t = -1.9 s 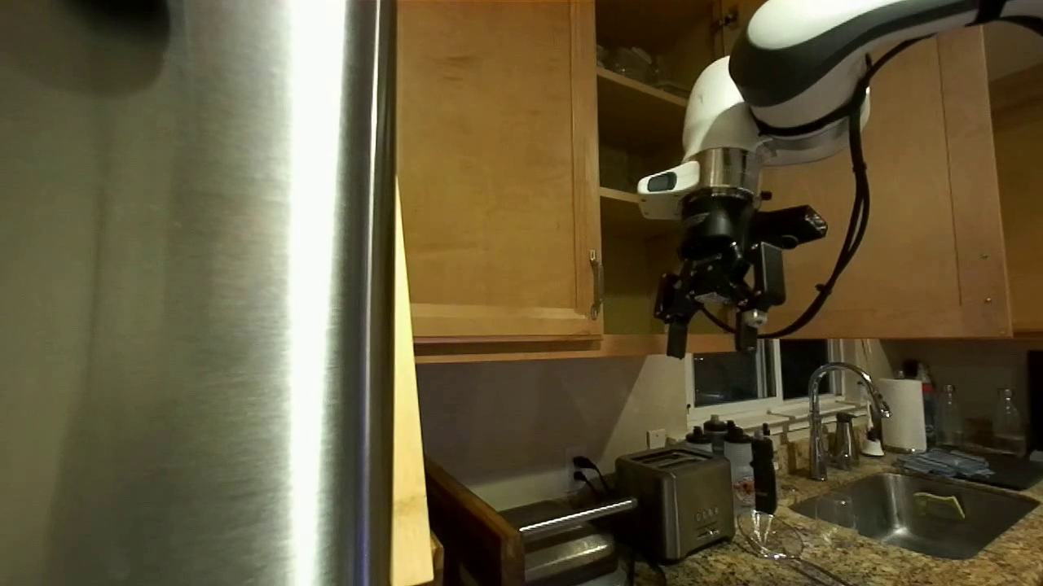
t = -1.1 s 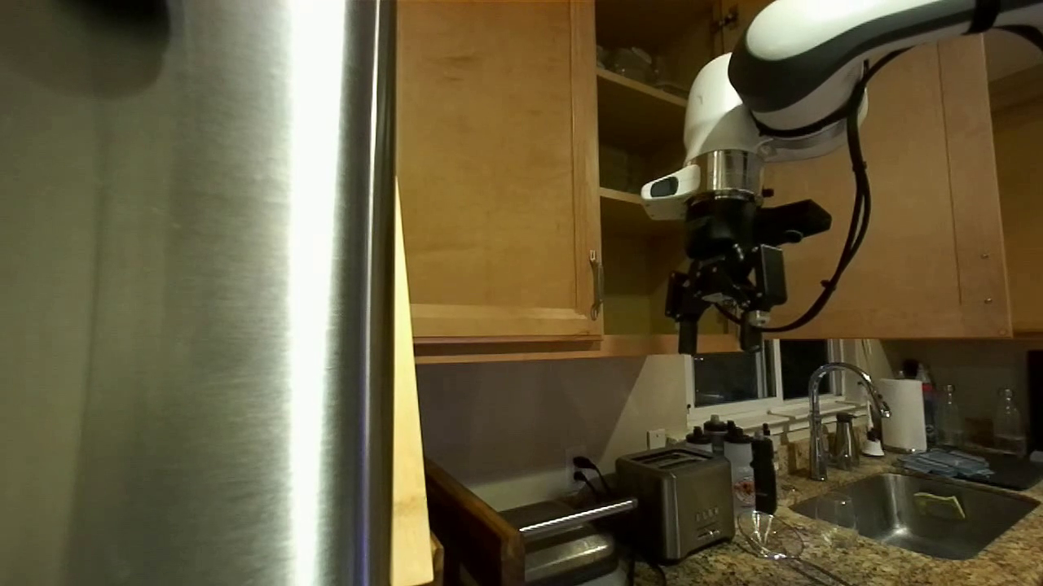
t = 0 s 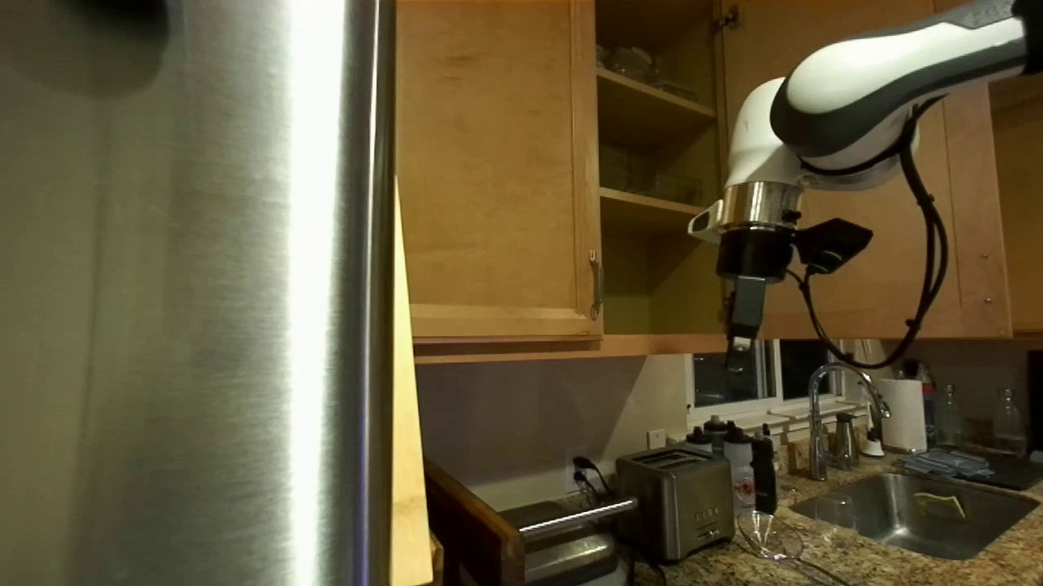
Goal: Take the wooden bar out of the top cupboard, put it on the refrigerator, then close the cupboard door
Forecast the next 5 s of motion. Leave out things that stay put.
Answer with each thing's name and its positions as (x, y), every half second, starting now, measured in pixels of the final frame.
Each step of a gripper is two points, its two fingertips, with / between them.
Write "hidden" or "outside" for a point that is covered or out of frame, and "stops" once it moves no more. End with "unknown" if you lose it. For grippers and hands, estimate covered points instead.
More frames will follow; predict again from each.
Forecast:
gripper: (733, 371)/(736, 372) (756, 376)/(743, 382) (761, 374)/(740, 380) (789, 368)/(749, 372) (850, 363)/(795, 366) (868, 366)/(806, 365) (891, 360)/(831, 365) (944, 352)/(885, 358) (977, 348)/(918, 357) (979, 348)/(919, 357) (1030, 342)/(972, 354)

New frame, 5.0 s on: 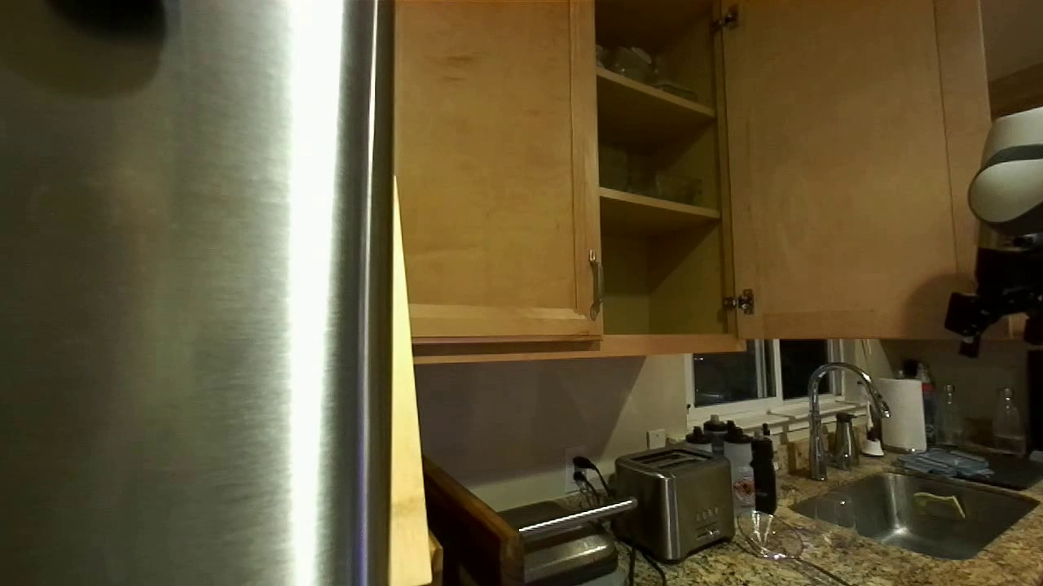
wooden cupboard door: (865, 160) (865, 160) (865, 160) (865, 160) (865, 160) (862, 160) (841, 160) (807, 160) (775, 160) stops
gripper: (1030, 342)/(972, 354) outside/(990, 345) (1031, 324)/(981, 339) (1008, 324)/(965, 341) (999, 325)/(963, 344) (999, 321)/(967, 342) (970, 304)/(952, 329) (888, 304)/(892, 331) (840, 303)/(858, 327) (878, 316)/(889, 338) (892, 327)/(890, 341)

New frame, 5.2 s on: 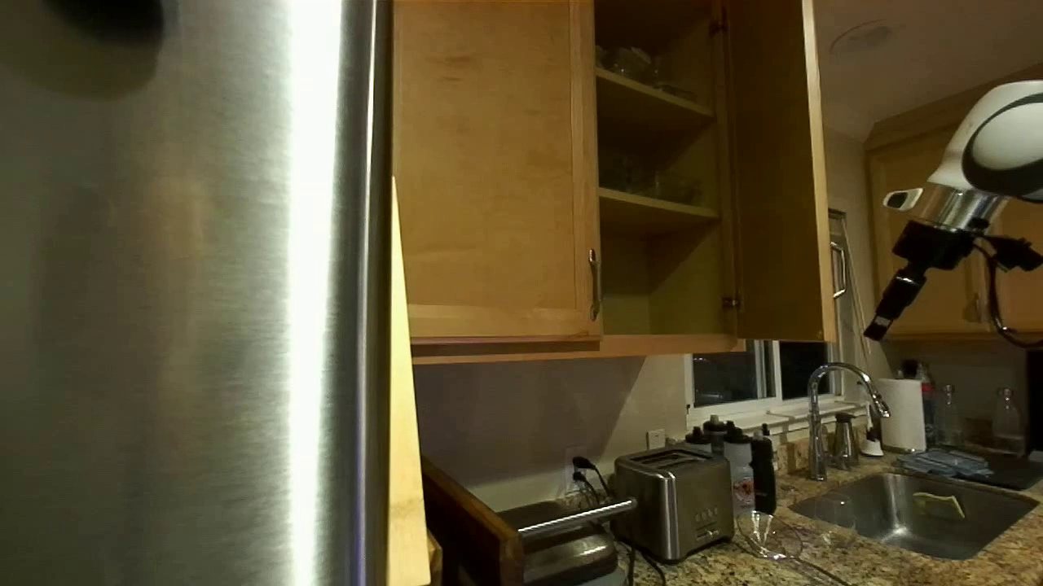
wooden cupboard door: (779, 160) (762, 160) (738, 160) (723, 162) (708, 164) (694, 166) (689, 166) (684, 166) (679, 167) (674, 167) (669, 168)
gripper: (879, 329)/(874, 338) (822, 308)/(821, 309) (774, 294)/(773, 295) (741, 300)/(741, 301) (839, 345)/(838, 346) (930, 341)/(919, 349) (927, 341)/(915, 349) (831, 300)/(811, 309) (723, 272)/(711, 276) (669, 287)/(666, 289) (664, 293)/(663, 294)

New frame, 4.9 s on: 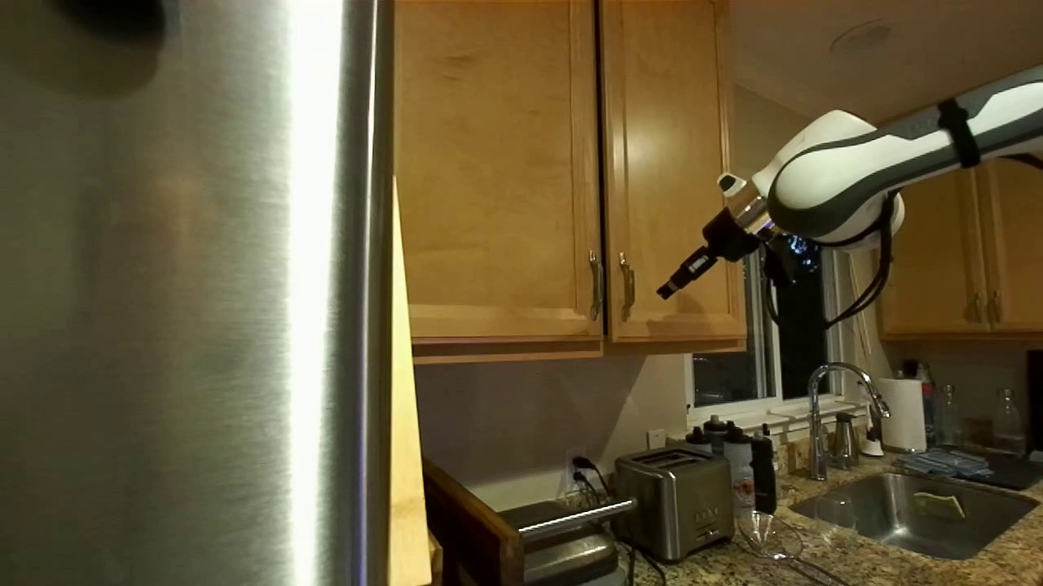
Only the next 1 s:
gripper: (664, 294)/(663, 295) (662, 296)/(657, 300) (662, 329)/(650, 336)

